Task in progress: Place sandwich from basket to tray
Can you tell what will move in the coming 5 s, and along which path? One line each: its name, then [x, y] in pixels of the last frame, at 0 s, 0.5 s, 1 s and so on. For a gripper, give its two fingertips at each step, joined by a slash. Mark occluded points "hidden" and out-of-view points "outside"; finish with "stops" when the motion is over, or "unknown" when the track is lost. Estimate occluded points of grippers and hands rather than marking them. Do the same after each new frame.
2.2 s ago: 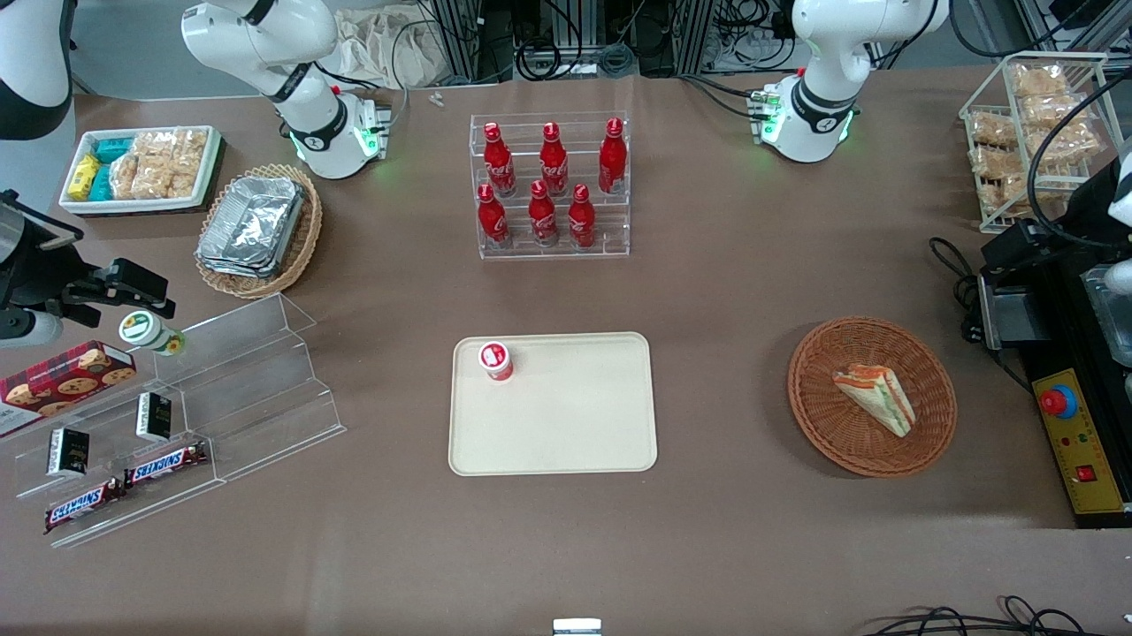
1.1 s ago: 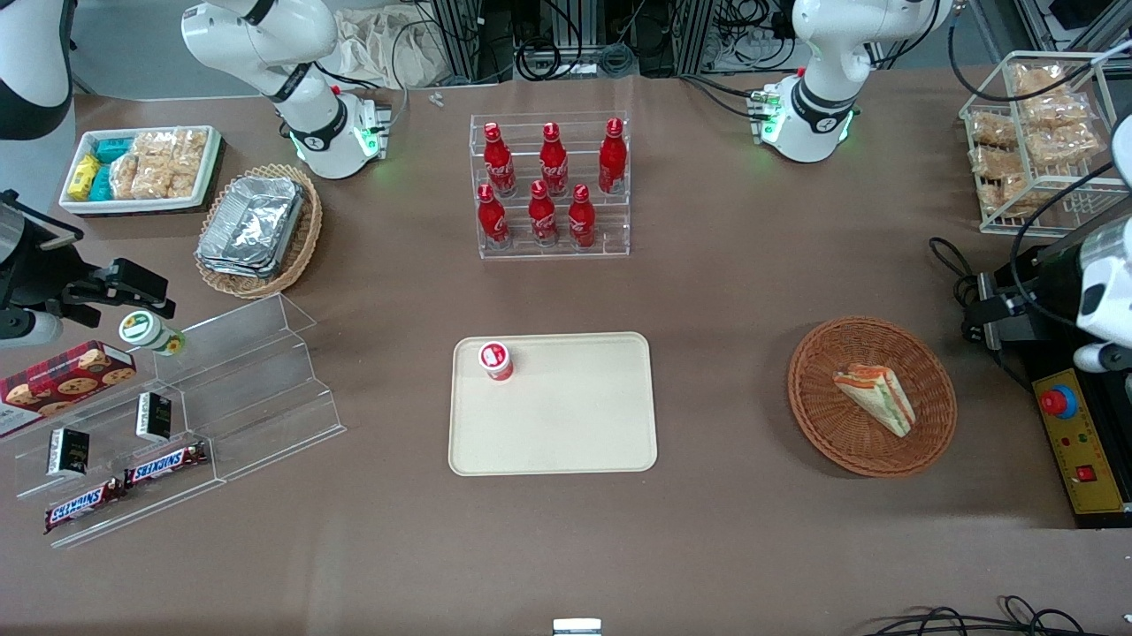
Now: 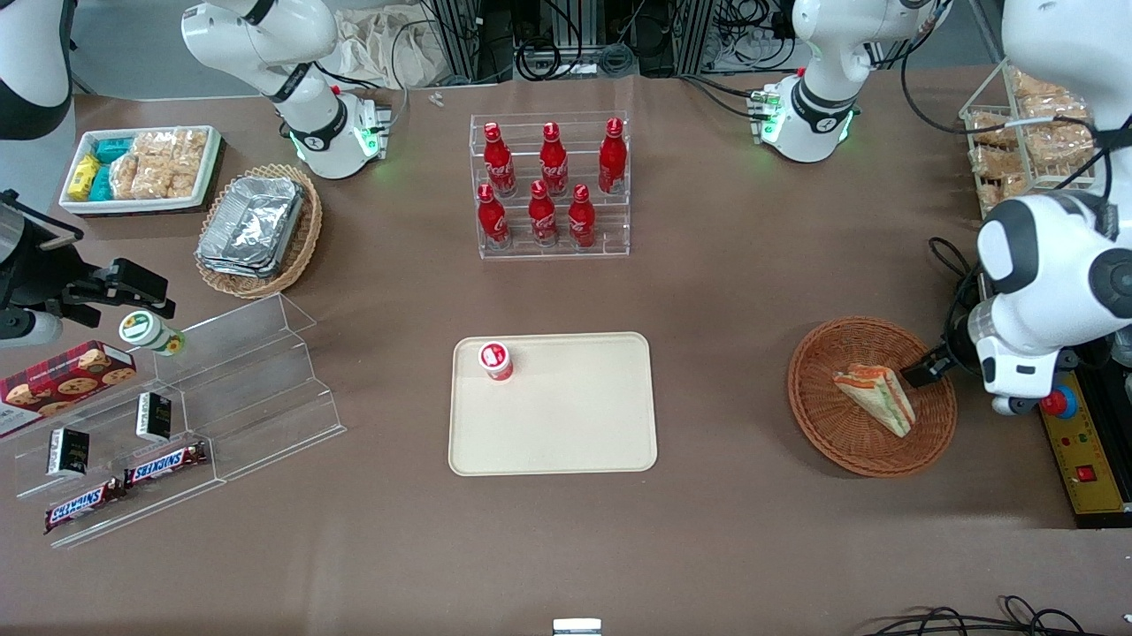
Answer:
wrapped triangular sandwich: [875, 396] [875, 396] [875, 396] [875, 396] [875, 396] [875, 396] [875, 396] [891, 379] [894, 344] [815, 337] [721, 348]
gripper: [908, 376]/[944, 344] [892, 393]/[922, 358] [895, 401]/[923, 365] [893, 407]/[920, 370] [885, 413]/[911, 377] [882, 414]/[907, 378] [877, 415]/[897, 386] [889, 401]/[896, 391] [922, 359]/[930, 350] [815, 343]/[824, 339] [718, 355]/[727, 354]

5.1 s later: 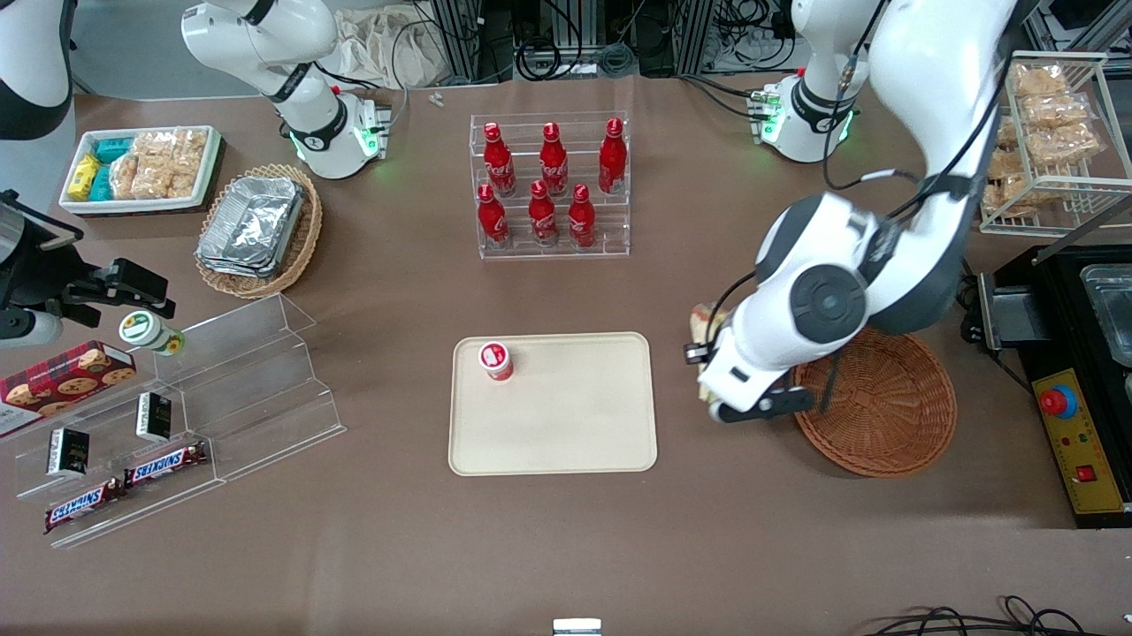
wrapped triangular sandwich: [709, 350] [652, 379] [639, 397] stops
gripper: [707, 361]/[716, 359] [650, 379]/[659, 378] [637, 401]/[645, 401] [631, 403]/[645, 402] [616, 403]/[662, 401] [615, 406]/[663, 404] [679, 387]/[733, 380] [783, 364]/[847, 359] [874, 350]/[944, 342] [926, 349]/[998, 341] [988, 338]/[1063, 333]

